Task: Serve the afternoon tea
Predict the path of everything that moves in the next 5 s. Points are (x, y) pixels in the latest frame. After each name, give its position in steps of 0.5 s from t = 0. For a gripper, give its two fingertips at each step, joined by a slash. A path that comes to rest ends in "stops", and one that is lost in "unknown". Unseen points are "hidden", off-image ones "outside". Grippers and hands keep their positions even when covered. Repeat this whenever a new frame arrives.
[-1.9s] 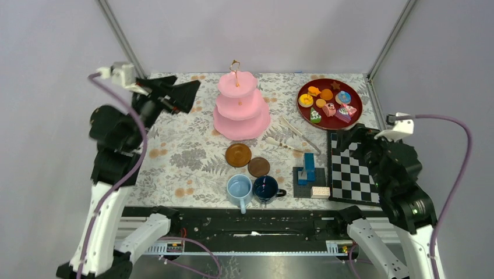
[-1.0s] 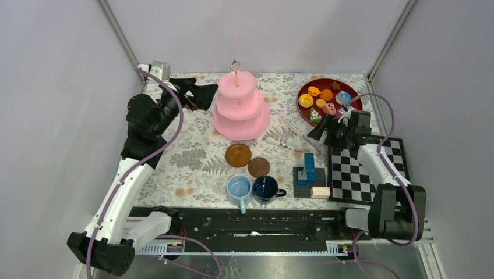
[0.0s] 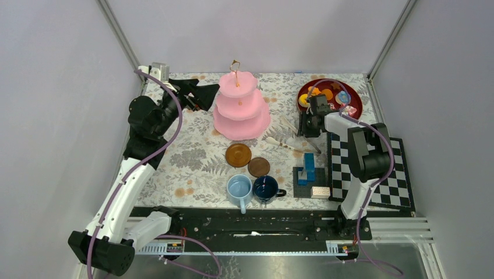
metal serving tongs: (294, 141) (296, 134) (292, 129) (290, 126) (289, 126) (287, 125) (285, 124) (283, 123) (284, 123) (285, 123) (293, 123)
robot's left gripper: (199, 79)/(218, 83) (199, 80)/(218, 84) (200, 80)/(219, 84) (201, 81)/(220, 84) (205, 81)/(222, 85) (208, 82)/(225, 86) stops
robot's right gripper: (299, 135)/(305, 136) (302, 128)/(306, 129) (294, 120)/(304, 124) (295, 127)/(313, 131) (288, 134)/(305, 134) (283, 131)/(300, 131) (281, 131)/(299, 131) (280, 128)/(299, 128) (280, 128)/(299, 127) (282, 128)/(298, 128) (288, 126)/(302, 128)

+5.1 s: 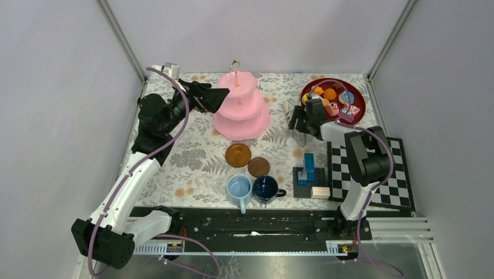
metal serving tongs: (296, 123) (303, 116) (313, 111) (326, 115) (329, 117) (327, 118) (325, 119) stops
robot's left gripper: (212, 84)/(228, 88) (212, 84)/(229, 88) (222, 91)/(239, 95) (235, 99)/(256, 108) stops
robot's right gripper: (290, 125)/(303, 128) (300, 108)/(312, 114) (304, 106)/(316, 113) (321, 117)/(336, 121) (323, 119)/(338, 122) (321, 120)/(336, 123) (319, 121)/(334, 124) (320, 123)/(334, 125) stops

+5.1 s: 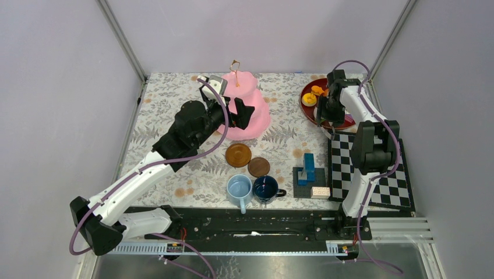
metal serving tongs: (323, 123) (310, 119) (293, 116) (280, 123) (276, 125) (270, 121) (268, 119) (269, 119) (271, 121) (285, 127) (314, 124)
green cake slice: (318, 115) (302, 109) (283, 105) (271, 111) (267, 113) (262, 113) hidden hidden hidden hidden hidden
robot's right gripper: (319, 126)/(332, 128) (321, 117)/(333, 119) (284, 116)/(294, 116) (274, 122)/(284, 123) (271, 125)/(280, 125) (264, 121)/(273, 119) (263, 124)/(272, 122) (263, 124)/(273, 122) (264, 125)/(275, 123) (276, 136)/(287, 133) (309, 129)/(322, 128)

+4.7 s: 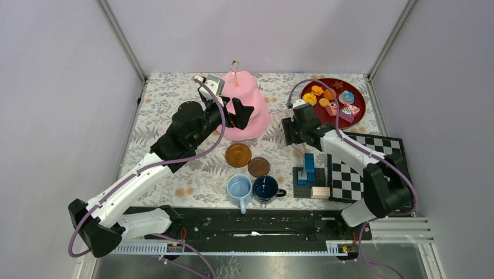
metal serving tongs: (296, 129) (330, 119) (336, 121) (336, 119) (335, 119) (335, 118) (334, 118) (332, 116) (319, 118) (289, 131) (272, 138)
pink roll cake: (332, 109) hidden (332, 109) hidden hidden hidden hidden hidden (313, 102) (280, 114) (261, 122)
robot's left gripper: (231, 99)/(253, 107) (231, 99)/(254, 107) (232, 99)/(254, 108) (231, 107)/(253, 116) (229, 107)/(251, 115) (229, 107)/(251, 115) (228, 107)/(251, 116) (227, 106)/(249, 114) (222, 104)/(244, 112) (219, 104)/(242, 112) (216, 103)/(239, 111)
robot's right gripper: (286, 139)/(298, 136) (327, 120)/(340, 121) (334, 123)/(347, 123) (332, 122)/(345, 122) (332, 122)/(344, 122) (332, 122)/(345, 121) (331, 123)/(343, 122) (331, 119)/(342, 120) (313, 113)/(323, 115) (278, 132)/(287, 132) (266, 145)/(275, 143)

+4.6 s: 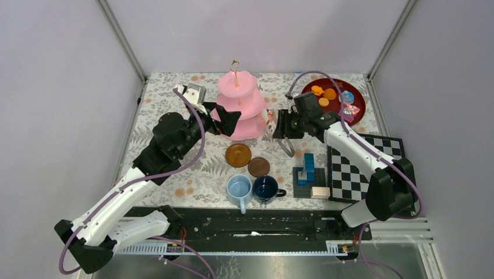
metal serving tongs: (281, 134) (269, 140) (258, 146) (249, 137) (243, 133) (242, 131) (242, 132) (243, 134) (250, 139) (262, 144) (294, 131)
pink roll cake: (272, 117) (258, 124) (243, 130) (236, 124) (232, 123) (231, 121) (231, 121) (231, 121) hidden hidden hidden
robot's left gripper: (218, 103)/(240, 111) (217, 103)/(239, 111) (217, 103)/(240, 111) (218, 103)/(239, 110) (214, 100)/(235, 106) stops
robot's right gripper: (274, 136)/(283, 136) (264, 147)/(273, 145) (254, 150)/(262, 146) (245, 139)/(253, 135) (241, 136)/(249, 132) (239, 132)/(247, 128) (239, 133)/(248, 129) (239, 135)/(250, 131) (242, 137)/(252, 132) (257, 149)/(267, 144) (285, 131)/(297, 129)

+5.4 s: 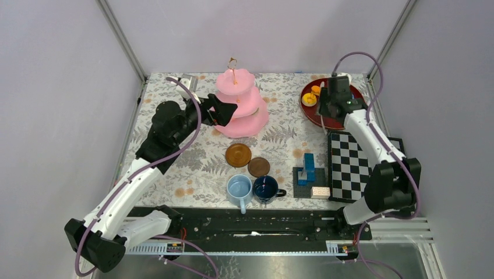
metal serving tongs: (325, 109) (341, 118) (356, 126) (353, 125) (349, 124) (341, 124) (333, 123) (331, 122) (332, 120) (335, 120) (337, 121)
robot's left gripper: (217, 100)/(236, 104) (231, 111)/(251, 118) (237, 117)/(257, 125) stops
robot's right gripper: (321, 111)/(333, 113) (343, 116)/(356, 120) (350, 127)/(362, 134) (347, 124)/(357, 131) (344, 124)/(355, 132) (332, 124)/(342, 131) (327, 125)/(338, 131) (329, 124)/(341, 130) (328, 121)/(340, 127) (333, 121)/(343, 126) (333, 121)/(342, 124)

